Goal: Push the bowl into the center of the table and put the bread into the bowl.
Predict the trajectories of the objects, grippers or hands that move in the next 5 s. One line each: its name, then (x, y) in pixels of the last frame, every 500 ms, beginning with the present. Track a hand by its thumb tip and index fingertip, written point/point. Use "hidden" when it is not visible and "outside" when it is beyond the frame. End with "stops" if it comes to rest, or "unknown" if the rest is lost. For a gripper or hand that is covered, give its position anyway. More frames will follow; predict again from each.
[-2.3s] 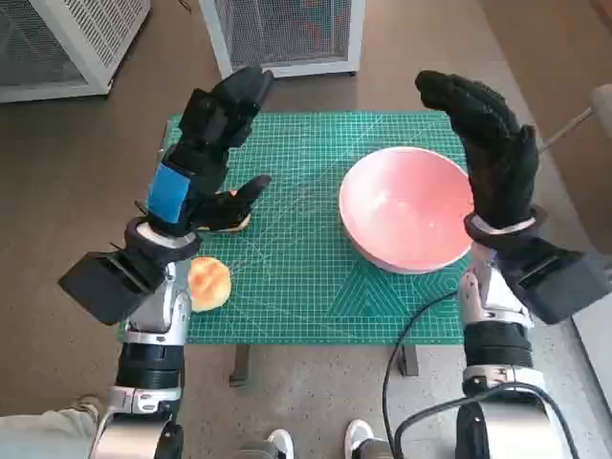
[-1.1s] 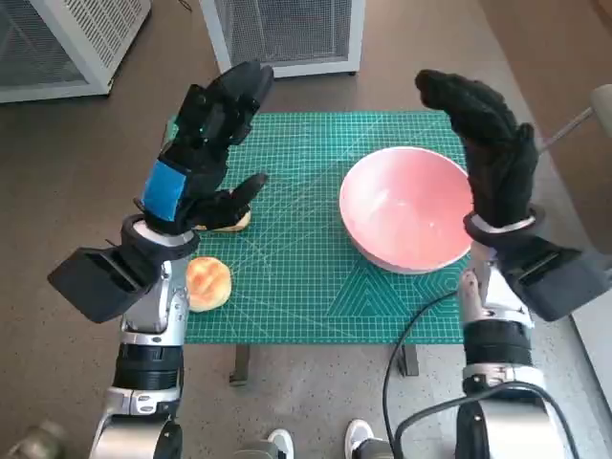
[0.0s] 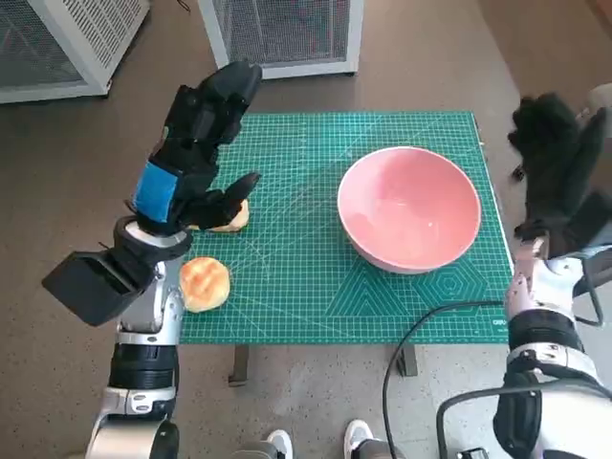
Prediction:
pink bowl: (409, 210) (401, 213) (386, 216) (368, 220) (347, 223) (326, 226) stops
left robot hand: (256, 176)/(258, 70) (247, 179)/(245, 74) (237, 185)/(230, 82) (227, 189)/(217, 87) (218, 193)/(205, 91) (208, 196)/(193, 95) (204, 193)/(188, 92) (201, 189)/(186, 88) (200, 188)/(187, 89) (208, 200)/(204, 116) (217, 213)/(220, 143)
right robot hand: (602, 111)/(549, 97) (559, 129)/(509, 123) (518, 143)/(473, 140) (487, 146)/(445, 144) (463, 140)/(421, 141) (439, 135)/(398, 138) (457, 125)/(396, 112) (486, 113)/(400, 81) (509, 106)/(403, 57) (510, 118)/(402, 64) (511, 129)/(401, 70)

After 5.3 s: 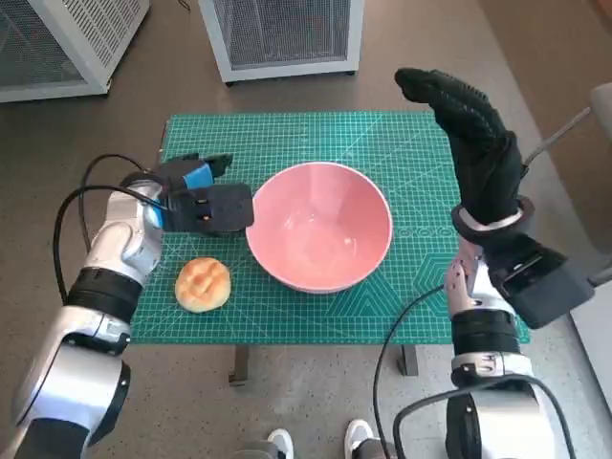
long striped bread: hidden (215, 209) (215, 209) (216, 170) (217, 130) (244, 108) (314, 155) (331, 196) (322, 237) (314, 253) (333, 229)
left robot hand: (222, 220)/(230, 159) (226, 226)/(234, 180) (227, 227)/(234, 186) (223, 191)/(230, 140) (219, 156)/(225, 94) (239, 140)/(258, 77) (299, 177)/(336, 120) (315, 215)/(354, 167) (306, 227)/(352, 164) (290, 233)/(341, 144) (219, 240)/(246, 125)
right robot hand: (512, 136)/(401, 75) (513, 136)/(403, 75) (538, 142)/(418, 76) (544, 146)/(419, 78) (550, 150)/(419, 80) (553, 150)/(420, 80) (552, 154)/(421, 85) (557, 163)/(429, 91) (560, 163)/(433, 90) (556, 166)/(431, 92) (552, 173)/(428, 98)

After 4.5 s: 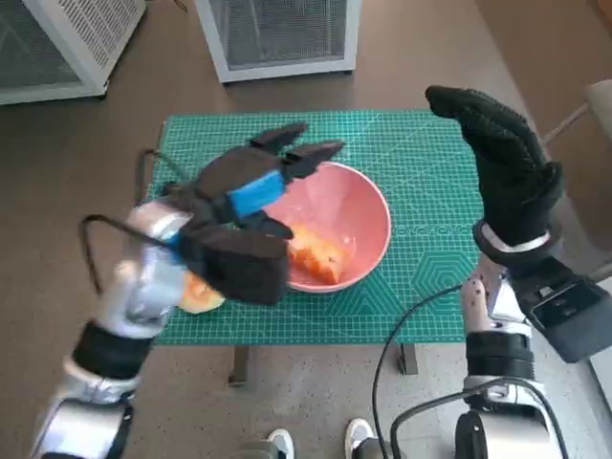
long striped bread: (314, 253) (333, 229) stops
round bread bun: (204, 284) (204, 284) (204, 284) (204, 284) (204, 284) (203, 280) (198, 259) (193, 239) (218, 221) (263, 205) (307, 190)
left robot hand: (290, 233)/(341, 144) (219, 240)/(246, 125) (183, 288)/(210, 183) (192, 291)/(219, 199) (201, 294)/(228, 216) (207, 293)/(234, 228) (202, 278)/(227, 221) (196, 262)/(221, 213) (219, 246)/(246, 202) (260, 230)/(294, 187) (302, 213)/(341, 173)
right robot hand: (556, 166)/(431, 92) (552, 173)/(428, 98) (549, 170)/(427, 99) (549, 168)/(425, 99) (549, 166)/(424, 99) (549, 164)/(424, 100) (548, 164)/(423, 100) (548, 164)/(423, 101) (549, 165)/(425, 101) (551, 167)/(429, 101) (553, 169)/(433, 101)

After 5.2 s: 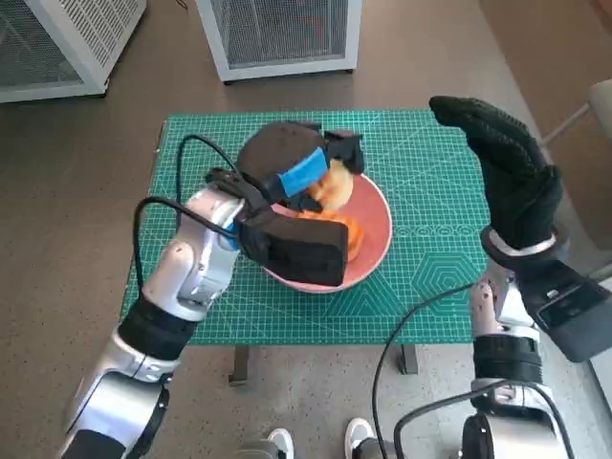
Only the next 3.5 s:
round bread bun: (325, 184) (324, 209) (323, 234) (321, 259) stops
left robot hand: (318, 207)/(360, 167) (310, 190)/(334, 122) (301, 173)/(309, 76) (292, 156)/(284, 31) (259, 146)/(249, 25) (237, 142)/(225, 22) (255, 153)/(239, 27) (253, 154)/(241, 29)
right robot hand: (554, 169)/(435, 101) (557, 163)/(437, 97) (560, 157)/(439, 92) (563, 151)/(441, 88) (567, 126)/(439, 66) (568, 103)/(435, 46) (557, 96)/(427, 40) (550, 97)/(424, 41)

